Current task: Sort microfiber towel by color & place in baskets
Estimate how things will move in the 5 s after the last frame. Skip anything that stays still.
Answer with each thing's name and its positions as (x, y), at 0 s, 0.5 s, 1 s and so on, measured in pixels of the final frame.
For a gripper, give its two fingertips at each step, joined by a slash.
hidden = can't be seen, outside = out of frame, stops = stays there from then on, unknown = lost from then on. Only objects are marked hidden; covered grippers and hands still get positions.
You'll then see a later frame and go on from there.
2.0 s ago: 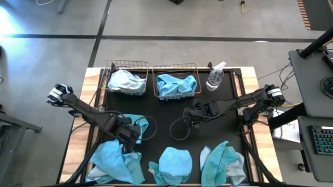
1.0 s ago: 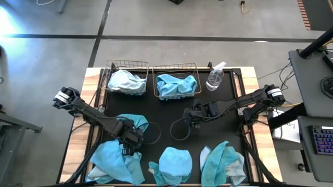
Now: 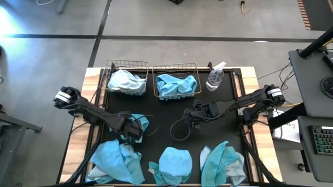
turquoise microfiber towel: (130, 126) (130, 125) (131, 123) (138, 119) (150, 109) (159, 93) (165, 80) (171, 83) (174, 88) stops
left gripper: (138, 123)/(127, 119) (138, 121)/(130, 118) (137, 120)/(132, 117) (141, 116)/(138, 114) (148, 106)/(146, 103) (153, 90)/(152, 87) (159, 75)/(158, 72) (161, 75)/(160, 66) (160, 83)/(160, 71) (156, 97)/(158, 85) (154, 113)/(155, 101)
right gripper: (185, 121)/(186, 110) (185, 121)/(186, 110) (185, 121)/(186, 110) (185, 121)/(186, 110) (185, 121)/(186, 110) (185, 121)/(186, 110) (185, 121)/(186, 110) (185, 121)/(186, 110) (185, 121)/(186, 110) (190, 127)/(189, 117) (199, 139)/(195, 130)

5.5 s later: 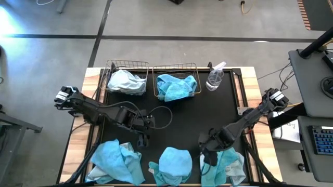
teal microfiber towel: (217, 164) (217, 164) (217, 164) (217, 164) (217, 164) (212, 162) (199, 154) (190, 142) (181, 129) (176, 124) (172, 124)
left gripper: (152, 130)/(153, 117) (153, 131)/(154, 118) (153, 131)/(154, 118) (153, 131)/(154, 118) (153, 131)/(154, 118) (153, 131)/(154, 118) (155, 131)/(156, 118) (160, 129)/(160, 116) (164, 127)/(164, 114) (168, 126)/(168, 112) (170, 125)/(170, 112)
right gripper: (208, 151)/(201, 142) (213, 154)/(205, 146) (216, 156)/(209, 150) (214, 155)/(210, 151) (213, 154)/(211, 152) (208, 154)/(206, 152) (200, 149)/(199, 147) (193, 139)/(192, 137) (186, 129)/(186, 127) (181, 126)/(182, 124) (178, 126)/(179, 124)

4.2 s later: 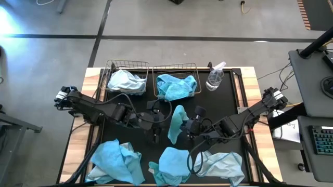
teal microfiber towel: (178, 124) (174, 124) (172, 124) (171, 125) (171, 125) (166, 113) (145, 91) (129, 74) (128, 69) (152, 75) (165, 78)
left gripper: (166, 126)/(166, 113) (169, 125)/(169, 112) (171, 125)/(170, 113) (171, 122)/(170, 118) (170, 121)/(170, 119) (163, 108)/(163, 106) (144, 90)/(143, 88) (129, 71)/(127, 69) (130, 66)/(128, 64) (150, 68)/(149, 66) (163, 70)/(162, 66)
right gripper: (183, 125)/(184, 123) (180, 126)/(180, 124) (178, 126)/(178, 124) (177, 127)/(178, 122) (177, 131)/(179, 120) (180, 135)/(183, 122) (182, 135)/(185, 122) stops

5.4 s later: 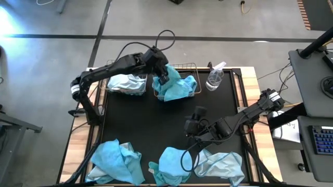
pale grey microfiber towel: (221, 166) (221, 166) (221, 166) (221, 166) (221, 166) (221, 166) (221, 165) (207, 154) (189, 141) (175, 129) (176, 126)
left gripper: (168, 74)/(168, 66) (166, 93)/(167, 83) (165, 112)/(166, 100) (165, 117)/(166, 104) (165, 117)/(166, 104) (165, 117)/(166, 104) (165, 117)/(166, 104) (166, 119)/(168, 106) (168, 120)/(169, 107) (169, 121)/(170, 108) (171, 121)/(172, 109)
right gripper: (184, 135)/(186, 122) (192, 140)/(192, 128) (201, 146)/(197, 134) (206, 154)/(199, 145) (209, 159)/(201, 150) (207, 158)/(201, 153) (204, 157)/(202, 154) (197, 147)/(196, 145) (188, 134)/(188, 132) (181, 123)/(181, 121) (179, 123)/(179, 121)

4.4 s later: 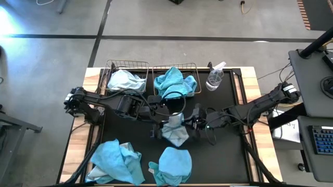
pale grey microfiber towel: (175, 130) (176, 127) (176, 124) (176, 121) (175, 122) (165, 106) (150, 90) (135, 73) (124, 63) (126, 77) (126, 78)
left gripper: (169, 122)/(170, 108) (171, 121)/(171, 109) (172, 121)/(173, 110) (174, 121)/(174, 111) (173, 117)/(173, 115) (158, 103)/(158, 101) (146, 87)/(145, 85) (134, 70)/(132, 68) (125, 59)/(122, 55) (129, 71)/(124, 59) (129, 89)/(127, 76)
right gripper: (182, 124)/(182, 122) (180, 123)/(180, 121) (178, 122)/(178, 120) (176, 122)/(176, 119) (176, 126)/(177, 116) (177, 126)/(180, 117) (177, 126)/(180, 117) (178, 126)/(180, 117) (178, 126)/(180, 117) (180, 127)/(182, 118) (183, 130)/(185, 121)

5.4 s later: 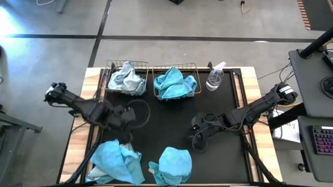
sky blue microfiber towel: (116, 162) (116, 162) (116, 162) (116, 162) (116, 162) (116, 162) (116, 162) (116, 162) (116, 162) (117, 160) (151, 138)
left gripper: (133, 121)/(130, 109) (134, 147)/(126, 139) (136, 159)/(125, 154) (136, 160)/(127, 154) (137, 156)/(127, 150) (136, 159)/(127, 153) (135, 162)/(127, 156) (133, 164)/(127, 159) (133, 162)/(131, 160) (137, 158)/(135, 156) (148, 139)/(146, 138)
right gripper: (189, 137)/(190, 127) (191, 143)/(191, 133) (192, 145)/(192, 134) (192, 145)/(192, 135) (192, 145)/(192, 135) (192, 144)/(192, 134) (192, 144)/(192, 134) (192, 144)/(192, 134) (192, 144)/(192, 133) (191, 142)/(192, 132) (191, 137)/(191, 127)

